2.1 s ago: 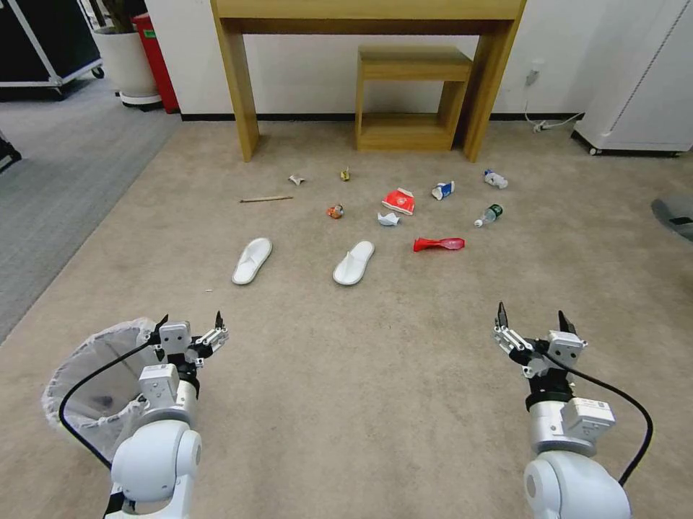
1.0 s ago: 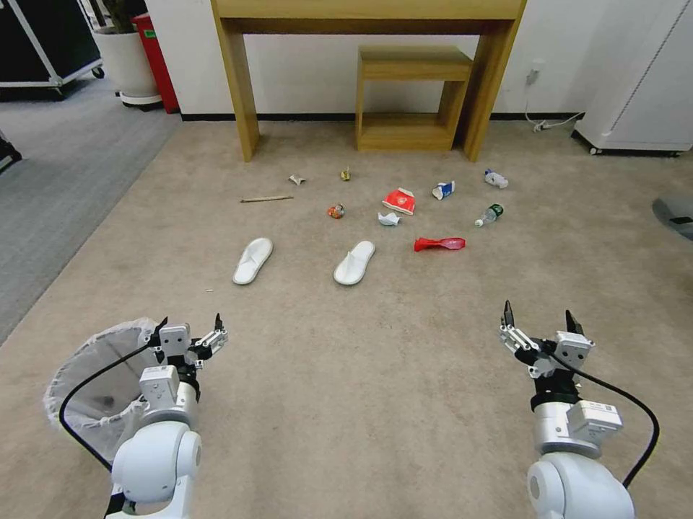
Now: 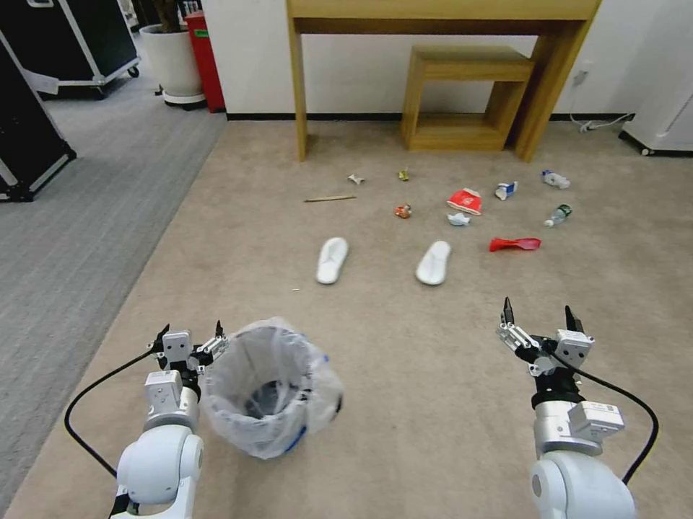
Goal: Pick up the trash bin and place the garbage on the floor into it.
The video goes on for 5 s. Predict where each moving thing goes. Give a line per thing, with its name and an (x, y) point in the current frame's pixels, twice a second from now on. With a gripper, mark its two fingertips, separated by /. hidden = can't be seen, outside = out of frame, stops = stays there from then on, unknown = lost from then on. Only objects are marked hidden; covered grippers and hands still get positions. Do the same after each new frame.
trash bin with plastic liner: (273, 389) (273, 389) (273, 389) (273, 389) (273, 389) (273, 389) (276, 387) (274, 388) (276, 389) (269, 373) (258, 371)
robot's left gripper: (169, 329)/(221, 324) (171, 334)/(222, 328) (170, 336)/(222, 330) (170, 354)/(221, 350) (181, 375)/(229, 370) (186, 385)/(232, 380) (188, 383)/(232, 380) (207, 382)/(226, 382) (220, 381)/(221, 381) (211, 360)/(211, 360) (198, 357)/(198, 357)
robot's right gripper: (569, 309)/(508, 300) (567, 308)/(508, 299) (565, 308)/(505, 300) (572, 306)/(511, 297) (578, 307)/(517, 298) (581, 308)/(519, 298) (581, 309)/(520, 298) (579, 309)/(519, 298) (574, 311)/(515, 300) (571, 315)/(512, 305) (582, 313)/(522, 302)

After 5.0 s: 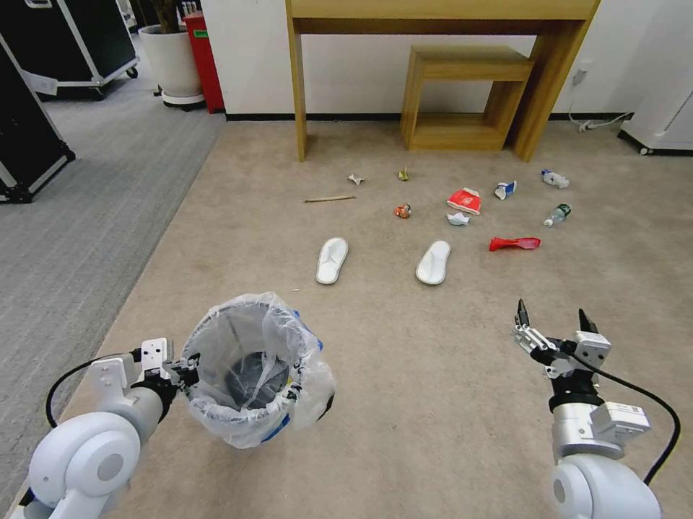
trash bin with plastic liner: (258, 371) (254, 377) (233, 369) (228, 368) stops
white slipper: (433, 263) (433, 263) (433, 263) (433, 264) (435, 271) (437, 279) (440, 293) (446, 312) (452, 334) (461, 362) (467, 381)
white slipper: (332, 261) (332, 261) (332, 261) (332, 262) (332, 269) (331, 275) (330, 290) (329, 309) (329, 331) (328, 359) (328, 376)
robot's left gripper: (198, 357)/(198, 357) (195, 363)/(195, 363) (173, 357)/(173, 357) (167, 357)/(167, 357) stops
robot's right gripper: (582, 313)/(522, 302) (587, 312)/(527, 301) (597, 312)/(534, 299) (602, 316)/(538, 303) (597, 315)/(533, 304) (594, 314)/(530, 303) (594, 314)/(530, 303) (592, 314)/(529, 303) (592, 314)/(529, 303) (591, 313)/(528, 302) (584, 313)/(522, 302)

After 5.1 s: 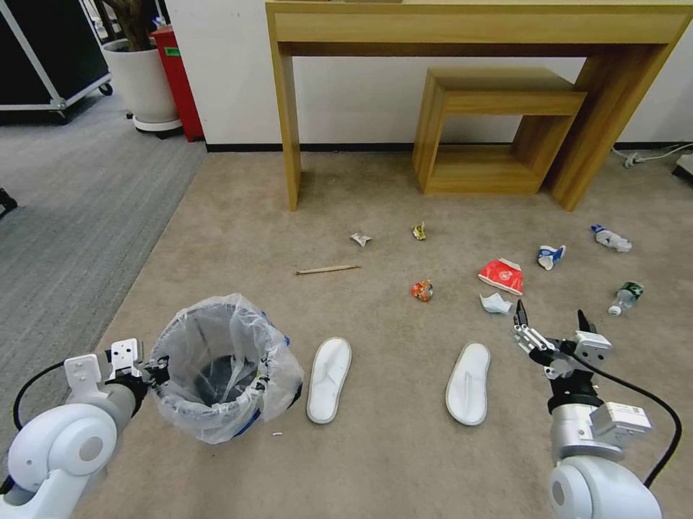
trash bin with plastic liner: (226, 369) (225, 372) (231, 373) (235, 373) (233, 376) (230, 379) (229, 381) (230, 380) (231, 380) (233, 379) (243, 375)
white slipper: (468, 384) (468, 384) (468, 384) (468, 384) (468, 384) (468, 384) (466, 380) (455, 361) (445, 342) (426, 312) (368, 270)
robot's left gripper: (166, 359)/(167, 359) (166, 362)/(166, 362) (174, 362)/(174, 362) (177, 361)/(178, 361) (176, 363)/(176, 363) (172, 368)/(172, 368) (171, 370)/(171, 370) (174, 369)/(174, 369) (173, 368)/(173, 368) (175, 367)/(175, 367) (184, 361)/(184, 361)
robot's right gripper: (582, 313)/(521, 302) (585, 314)/(525, 301) (545, 336)/(496, 318) (565, 396)/(518, 372) (530, 414)/(490, 392) (495, 395)/(458, 382) (488, 395)/(463, 386) (471, 394)/(466, 393) (460, 380)/(460, 380) (428, 330)/(427, 330) (371, 310)/(371, 310)

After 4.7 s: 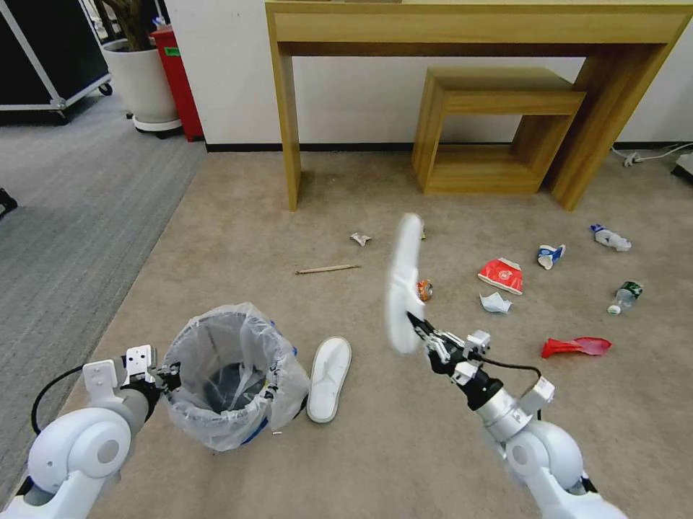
trash bin with plastic liner: (236, 377) (248, 374) (258, 378) (255, 378) (252, 378) (249, 377) (247, 378) (244, 378) (242, 379) (234, 381) (221, 383)
white slipper: (405, 284) (343, 261) (272, 253) (250, 277) (228, 301) (207, 325) (213, 349) (218, 372) (223, 390) (215, 392) (202, 394)
robot's left gripper: (179, 365)/(179, 364) (190, 362)/(191, 362) (201, 364)/(201, 364) (196, 362)/(196, 362) (195, 363)/(196, 363) (194, 364)/(194, 364) (192, 363)/(192, 363) (185, 365)/(185, 365) (182, 367)/(182, 367) (177, 370)/(177, 370) (159, 375)/(159, 375)
robot's right gripper: (405, 312)/(405, 312) (358, 296)/(358, 296) (290, 292)/(290, 292) (232, 302)/(232, 302) (226, 332)/(226, 332) (232, 344)/(230, 348) (259, 326)/(243, 356) (273, 310)/(247, 352) (368, 260)/(333, 273) (420, 279)/(385, 284) (432, 306)/(396, 307)

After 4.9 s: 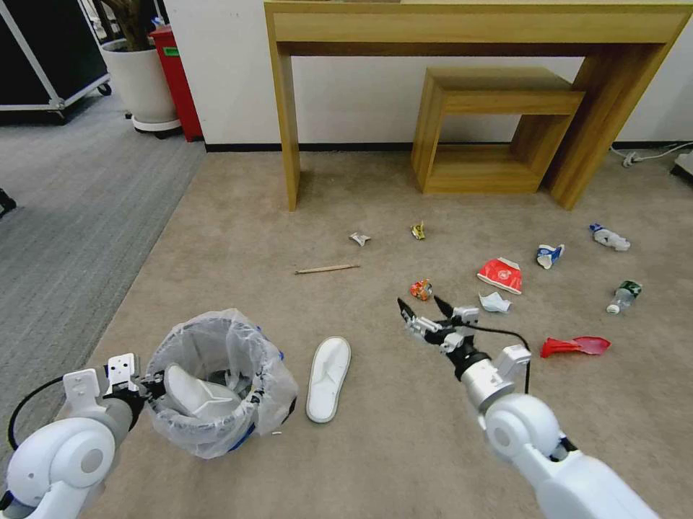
trash bin with plastic liner: (221, 384) (220, 382) (223, 384) (227, 379) (233, 378) (236, 377) (235, 376) (233, 375) (233, 374) (239, 373) (246, 372)
white slipper: (202, 395) (201, 391) (205, 394) (209, 390) (214, 389) (218, 387) (216, 386) (215, 385) (215, 384) (221, 382) (228, 381)
white slipper: (328, 379) (328, 379) (328, 379) (328, 379) (328, 379) (328, 379) (347, 368) (366, 357) (370, 340) (312, 298) (254, 257)
robot's left gripper: (163, 374)/(164, 374) (162, 372)/(162, 372) (165, 374)/(165, 374) (168, 370)/(168, 369) (172, 367)/(172, 367) (174, 365)/(174, 365) (177, 364)/(177, 364) (172, 363)/(172, 363) (173, 365)/(173, 365) (178, 363)/(178, 363) (186, 358)/(186, 358)
robot's right gripper: (436, 294)/(400, 296) (403, 343)/(369, 335) (365, 366)/(330, 358) (352, 362)/(317, 358) (344, 366)/(309, 363) (341, 366)/(317, 364) (337, 369)/(329, 369) (343, 372)/(342, 372) (390, 322)/(390, 322) (350, 262)/(350, 262) (269, 249)/(269, 249)

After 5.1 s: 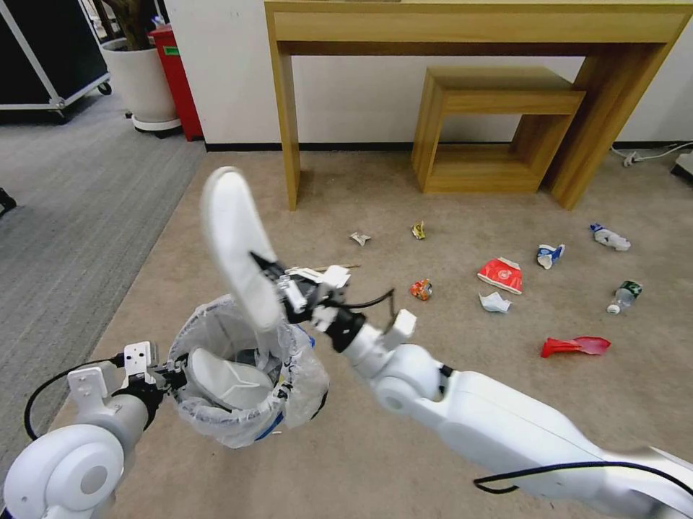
trash bin with plastic liner: (247, 372) (243, 371) (240, 370) (240, 368) (238, 369) (235, 370) (234, 369) (236, 367) (235, 366) (225, 368) (217, 369)
white slipper: (230, 381) (227, 380) (225, 380) (223, 379) (219, 380) (215, 381) (215, 378) (216, 377) (216, 376) (205, 378) (197, 378)
white slipper: (243, 249) (233, 282) (223, 314) (229, 345) (233, 358) (230, 360) (229, 358) (231, 356) (231, 355) (221, 358) (213, 359)
robot's left gripper: (187, 356)/(187, 356) (186, 353)/(186, 353) (183, 352)/(183, 352) (181, 353)/(181, 353) (176, 358)/(176, 358) (176, 356)/(176, 356) (174, 354)/(174, 354) (178, 353)/(178, 353) (179, 348)/(179, 348) (165, 353)/(166, 353) (158, 354)/(158, 354)
robot's right gripper: (249, 254)/(249, 254) (200, 293)/(200, 293) (215, 318)/(215, 319) (245, 318)/(230, 337) (313, 244)/(274, 266) (448, 190)/(408, 190) (548, 216)/(502, 207) (576, 273)/(525, 261) (606, 301)/(548, 288) (597, 307)/(539, 297) (583, 304)/(527, 295)

